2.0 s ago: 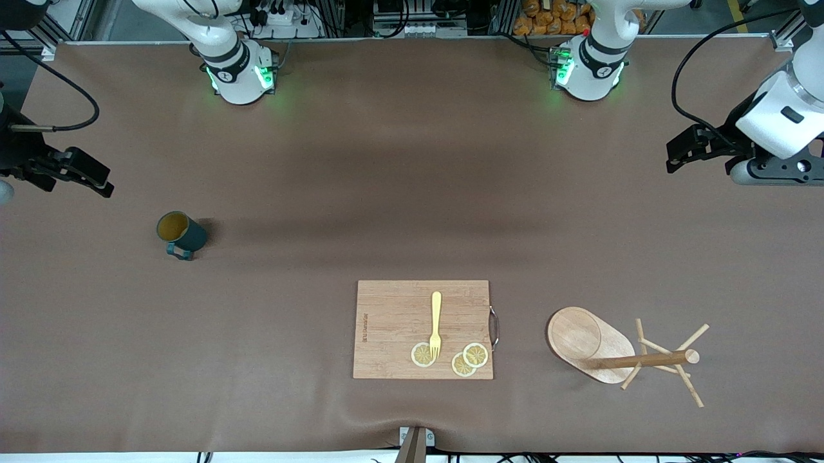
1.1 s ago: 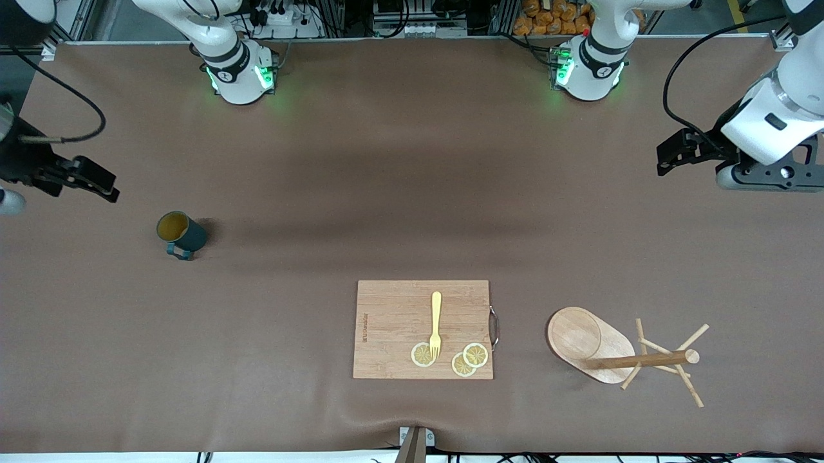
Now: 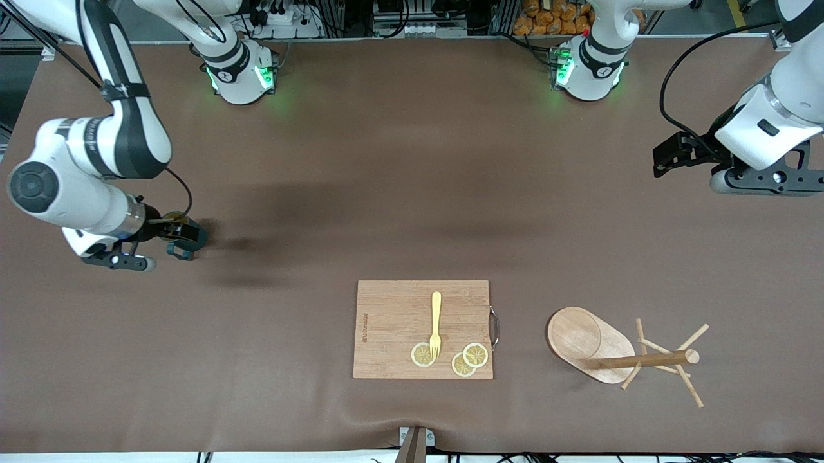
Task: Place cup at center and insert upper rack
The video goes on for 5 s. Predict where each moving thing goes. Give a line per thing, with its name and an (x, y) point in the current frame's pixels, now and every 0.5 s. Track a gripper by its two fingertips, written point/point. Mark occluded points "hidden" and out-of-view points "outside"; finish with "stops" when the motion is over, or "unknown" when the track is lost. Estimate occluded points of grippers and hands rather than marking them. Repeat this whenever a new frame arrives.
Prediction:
dark teal cup: (183, 234) (183, 234) (183, 234) (183, 234) (184, 234) (184, 232) (188, 230) (210, 227) (257, 216) (295, 206) (331, 200)
robot's right gripper: (155, 232)/(192, 238) (175, 228)/(208, 231) (170, 228)/(198, 230) (181, 227)/(199, 228) (188, 227)/(195, 227) (191, 227)/(193, 227) (194, 226)/(196, 226) (217, 220)/(218, 220) (264, 211)/(266, 211) (304, 200)/(306, 200) (339, 192)/(340, 192)

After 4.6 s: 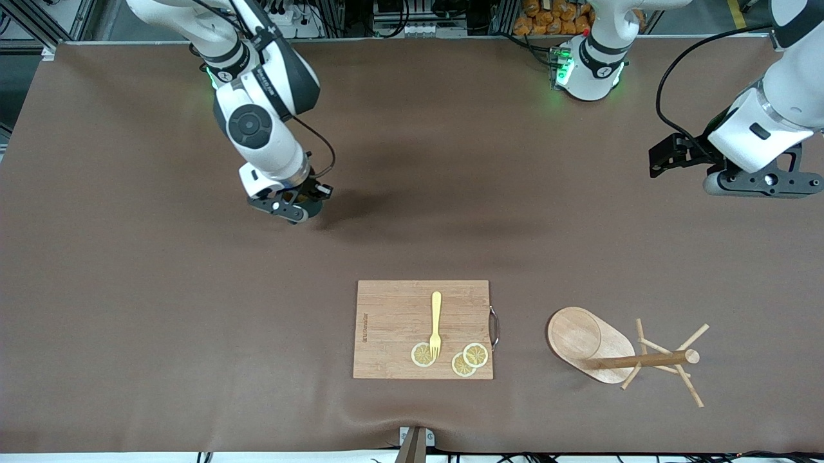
dark teal cup: (304, 203) (342, 199) (379, 194) (415, 190) (426, 188) (436, 187) stops
robot's left gripper: (653, 174)/(706, 176) (653, 174)/(706, 176) (653, 174)/(705, 176) (652, 174)/(705, 176) (650, 176)/(702, 178) (649, 176)/(701, 179) (648, 176)/(701, 179) (646, 175)/(698, 178) (647, 175)/(699, 179) (645, 176)/(697, 180) (619, 182)/(669, 185)
robot's right gripper: (314, 197)/(315, 197) (349, 191)/(350, 192) (397, 190)/(398, 191) (423, 195)/(424, 196) (442, 192)/(443, 193) (444, 195)/(444, 196) (443, 195)/(444, 196) (442, 193)/(446, 202) (436, 186)/(447, 210) (428, 187)/(441, 217) (405, 188)/(418, 222)

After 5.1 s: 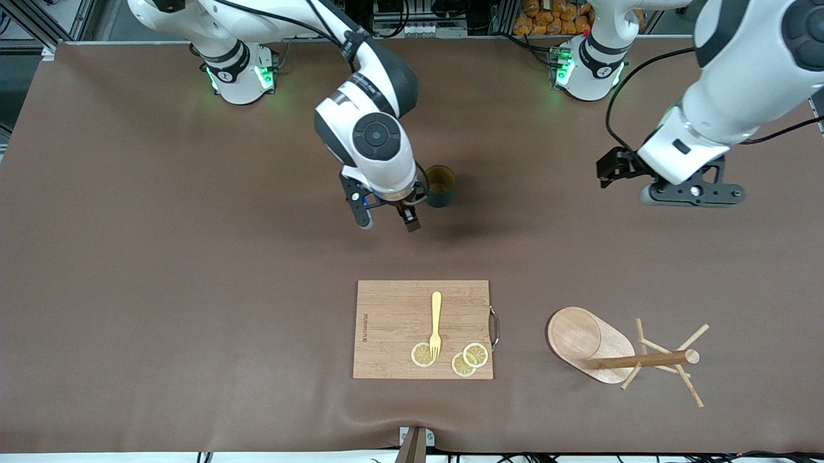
robot's left gripper: (605, 184)/(654, 186) (578, 182)/(627, 183) (554, 180)/(602, 179) (525, 171)/(572, 170) (482, 147)/(528, 147) (430, 133)/(472, 130) (392, 140)/(429, 133) (373, 159)/(407, 149) (369, 175)/(401, 165) (376, 186)/(406, 175) (381, 190)/(411, 178)
robot's right gripper: (396, 188)/(410, 222) (349, 185)/(369, 220) (275, 190)/(303, 223) (204, 201)/(241, 222) (189, 193)/(229, 210) (188, 188)/(232, 195) (129, 202)/(174, 206) (99, 191)/(145, 197) (95, 191)/(142, 196) (73, 189)/(122, 195) (70, 181)/(119, 186)

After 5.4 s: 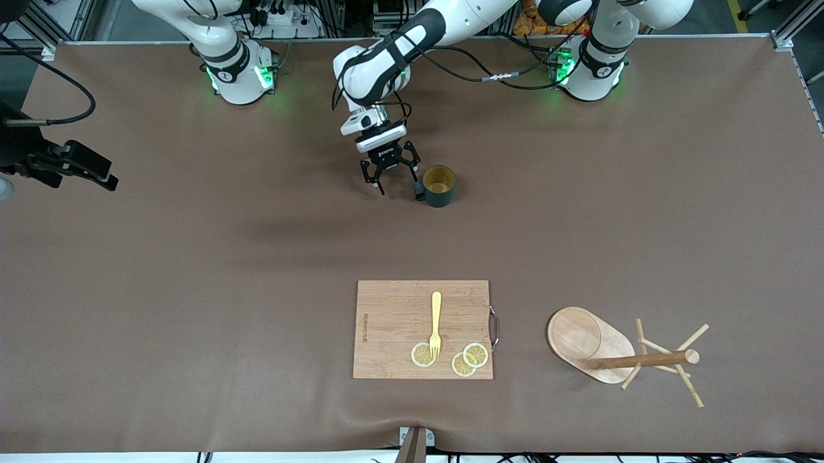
dark teal cup: (436, 186) (436, 186) (436, 186) (436, 186) (431, 190) (425, 194) (417, 195) (427, 208) (448, 226) (470, 237) (492, 244)
robot's left gripper: (385, 192)/(414, 180) (388, 199)/(418, 187) (389, 203)/(419, 191) (391, 205)/(421, 193) (401, 208)/(416, 201) (406, 206)/(408, 205) (397, 209)/(399, 208) (402, 224)/(404, 223) (422, 246)/(424, 245) (440, 256)/(441, 255) (451, 260)/(453, 259)

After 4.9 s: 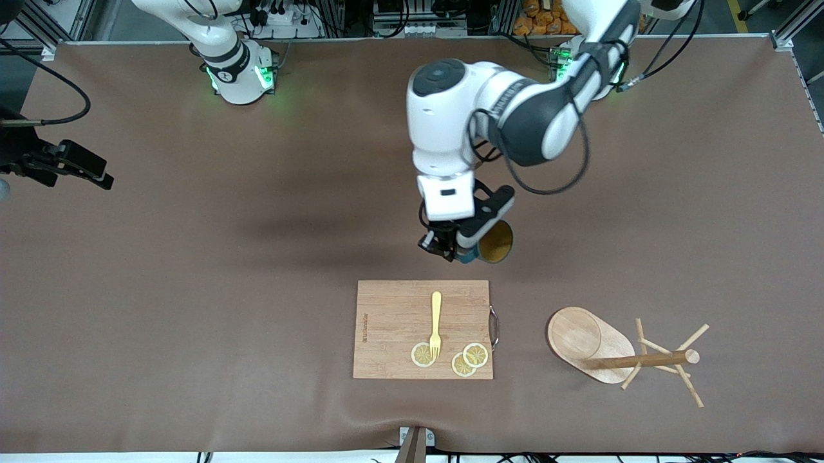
dark teal cup: (488, 242) (513, 259) (551, 272) (587, 290) (609, 307) (608, 322) (619, 335) (628, 341) (636, 347) stops
robot's left gripper: (448, 258)/(450, 256) (478, 275)/(479, 273) (526, 292)/(527, 290) (577, 310)/(578, 308) (595, 316)/(595, 315) (602, 336)/(602, 335) (616, 350)/(615, 349) (628, 363)/(627, 362) (640, 367)/(639, 365) (647, 368)/(644, 364) (666, 381)/(645, 354)

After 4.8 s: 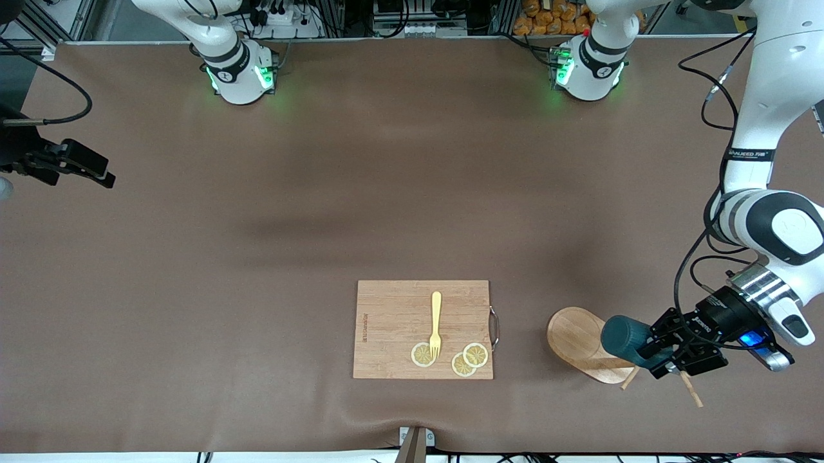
robot's left gripper: (655, 376)/(642, 358) (676, 383)/(649, 351) (683, 369)/(671, 341) (666, 337)/(683, 319) (649, 275)/(688, 265) (641, 231)/(686, 227) (644, 181)/(694, 183) (650, 160)/(702, 162) (662, 150)/(717, 152) (667, 152)/(725, 153) (668, 150)/(725, 152)

